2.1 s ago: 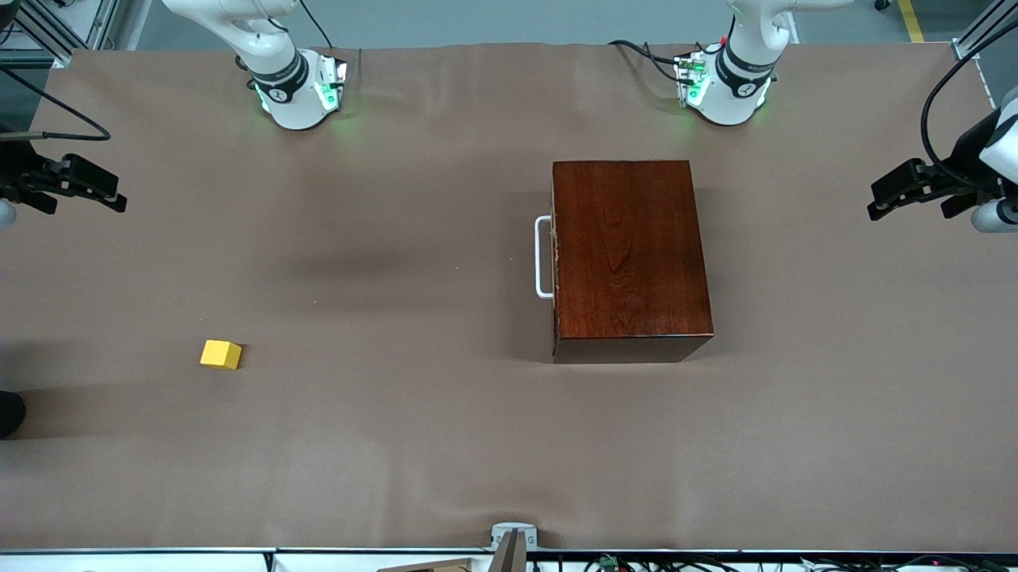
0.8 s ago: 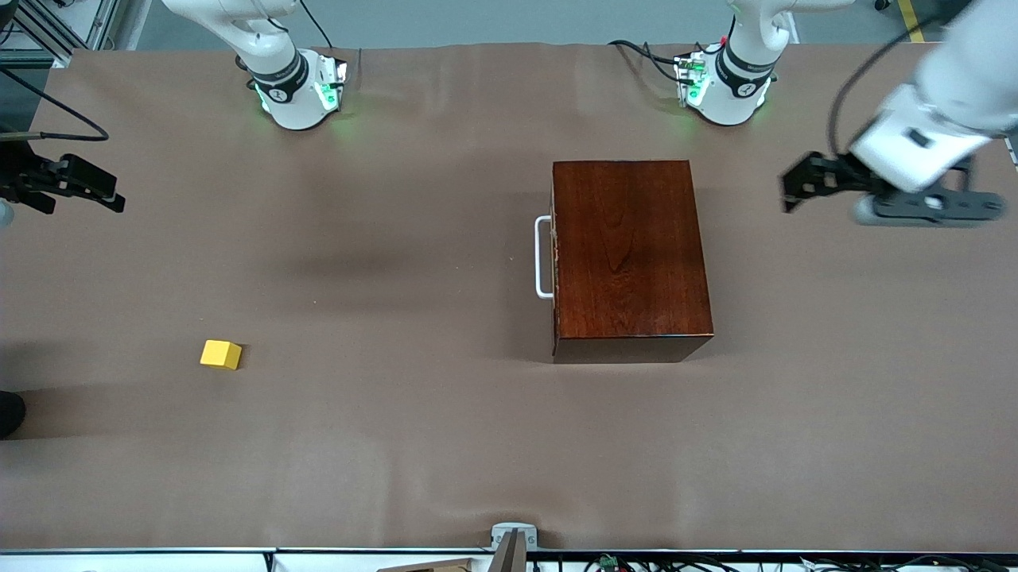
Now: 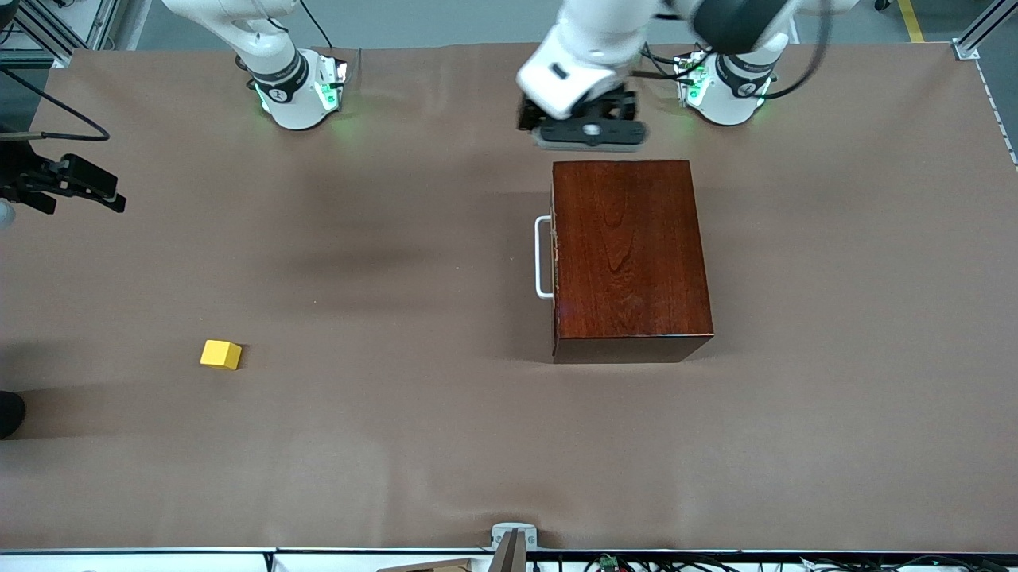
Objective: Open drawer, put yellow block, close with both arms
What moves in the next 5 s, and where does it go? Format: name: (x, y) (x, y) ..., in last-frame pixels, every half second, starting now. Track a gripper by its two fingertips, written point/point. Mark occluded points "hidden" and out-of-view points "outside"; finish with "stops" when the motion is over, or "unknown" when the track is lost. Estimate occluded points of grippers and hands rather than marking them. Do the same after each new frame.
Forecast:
wooden drawer with white handle: (617, 259) (617, 259) (617, 259) (617, 259) (617, 259) (617, 259) (617, 259) (616, 259) (612, 259) (598, 259) (586, 259)
robot's left gripper: (535, 141)/(595, 143) (483, 170)/(536, 174) (488, 206)/(535, 208) (493, 223)/(537, 224) (500, 232)/(543, 233) (500, 238)/(543, 238) (498, 242)/(540, 242) (493, 245)/(536, 244) (492, 256)/(535, 254) (475, 257)/(519, 256) (463, 254)/(507, 254)
robot's right gripper: (57, 208)/(121, 206) (57, 212)/(120, 211) (61, 221)/(122, 222) (84, 260)/(142, 260) (85, 289)/(143, 290) (115, 317)/(167, 318) (117, 323)/(169, 324) (116, 323)/(169, 325) (113, 323)/(165, 325) (116, 328)/(167, 330) (138, 345)/(187, 346)

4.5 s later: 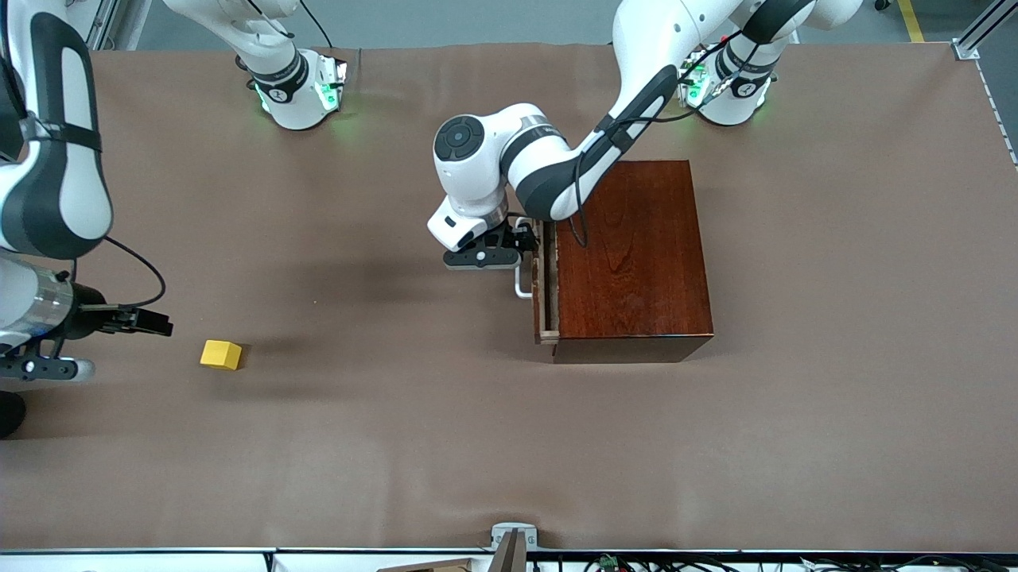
yellow block: (221, 354) (221, 354) (221, 354) (221, 354) (221, 354) (219, 357) (213, 362) (203, 368) (253, 349) (314, 328) hidden
wooden drawer with white handle: (598, 259) (587, 259) (575, 259) (568, 259) (568, 259) (562, 259) (552, 259) (542, 259) stops
robot's left gripper: (475, 257)/(519, 256) (463, 254)/(507, 254) (448, 247)/(492, 248) (444, 244)/(488, 246) (445, 245)/(489, 248) (442, 244)/(485, 248) (422, 243)/(467, 247) (424, 243)/(470, 246) (495, 225)/(551, 218) (693, 216)/(760, 214) (793, 222)/(859, 214)
robot's right gripper: (115, 327)/(167, 330) (137, 345)/(186, 345) (164, 349)/(210, 349) (183, 352)/(226, 352) (196, 357)/(237, 357) (212, 349)/(236, 348) (195, 370)/(221, 368) (184, 369)/(212, 363) (238, 350)/(265, 335) (296, 335)/(318, 310) (388, 307)/(400, 276)

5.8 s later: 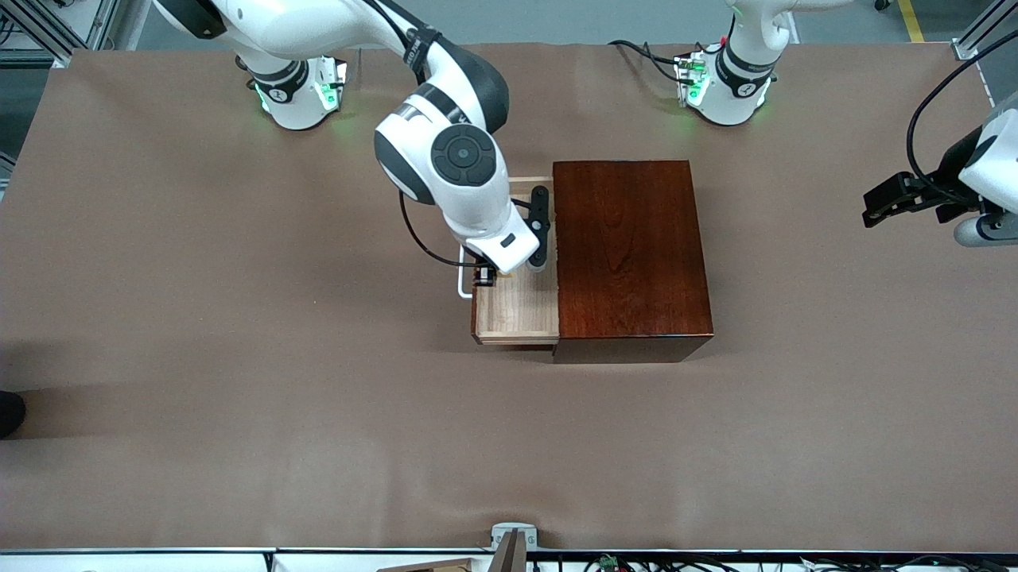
robot's left gripper: (869, 221)/(937, 216) (865, 223)/(933, 219) (864, 224)/(931, 220) (863, 224)/(929, 221) (861, 224)/(928, 221) (859, 223)/(926, 221) (856, 223)/(923, 221) (726, 189)/(793, 204) (545, 106)/(593, 140) (452, 140)/(473, 187) (442, 224)/(448, 270)
robot's right gripper: (491, 276)/(492, 248) (507, 279)/(507, 252) (511, 279)/(512, 254) (511, 288)/(513, 245) (496, 268)/(499, 222) (380, 305)/(404, 255) (272, 304)/(324, 263) (99, 277)/(169, 253) (39, 224)/(105, 216) (63, 196)/(126, 197) (61, 196)/(122, 197)

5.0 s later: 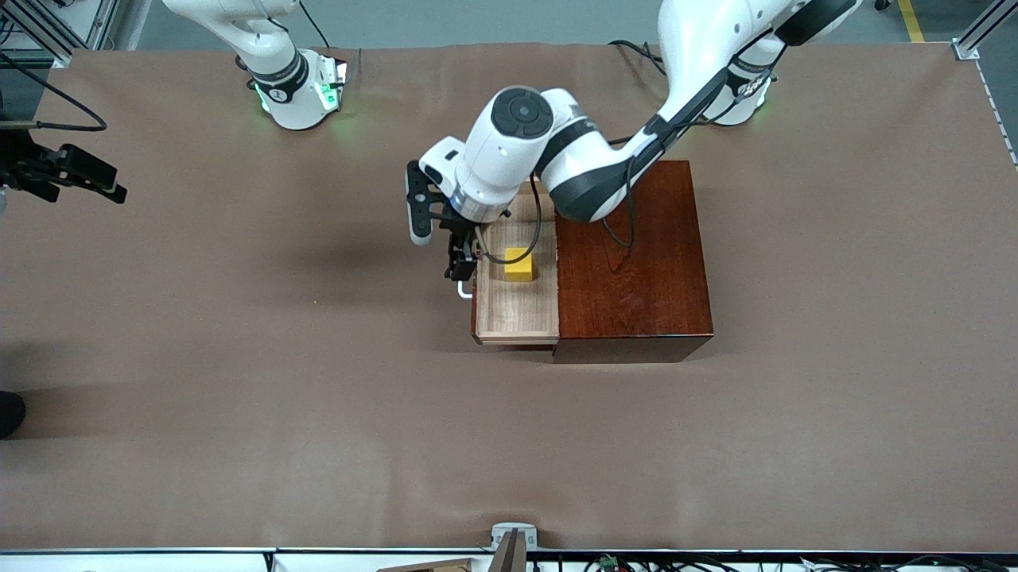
wooden drawer with white handle: (541, 259) (544, 260) (548, 260) (561, 260) (595, 260) (618, 259) stops
robot's left gripper: (443, 229)/(448, 275) (443, 241)/(446, 283) (462, 235)/(466, 277) (481, 237)/(483, 279) (504, 237)/(506, 279) (550, 247)/(555, 291) (545, 250)/(551, 293) (521, 251)/(547, 291) (612, 256)/(662, 292) (711, 241)/(778, 271) (795, 228)/(869, 249)
robot's right gripper: (60, 196)/(122, 197) (54, 195)/(116, 198) (50, 198)/(111, 201) (52, 201)/(113, 204) (51, 201)/(112, 204) (51, 201)/(112, 205) (51, 201)/(112, 205) (48, 201)/(109, 205) stops

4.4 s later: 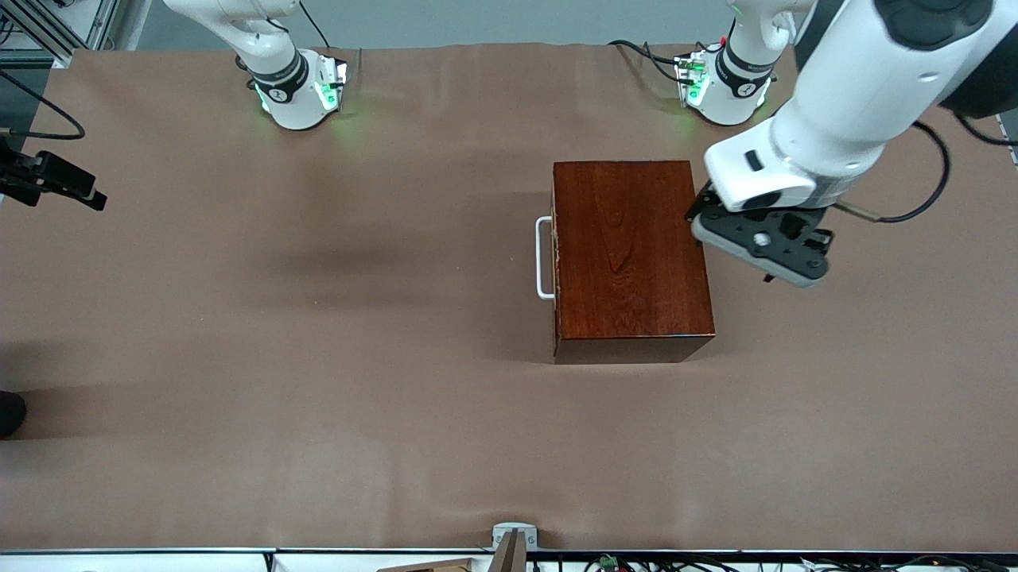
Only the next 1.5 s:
robot's left gripper: (700, 244)/(765, 275) (778, 226)/(851, 250) (868, 234)/(943, 246) (894, 207)/(970, 211)

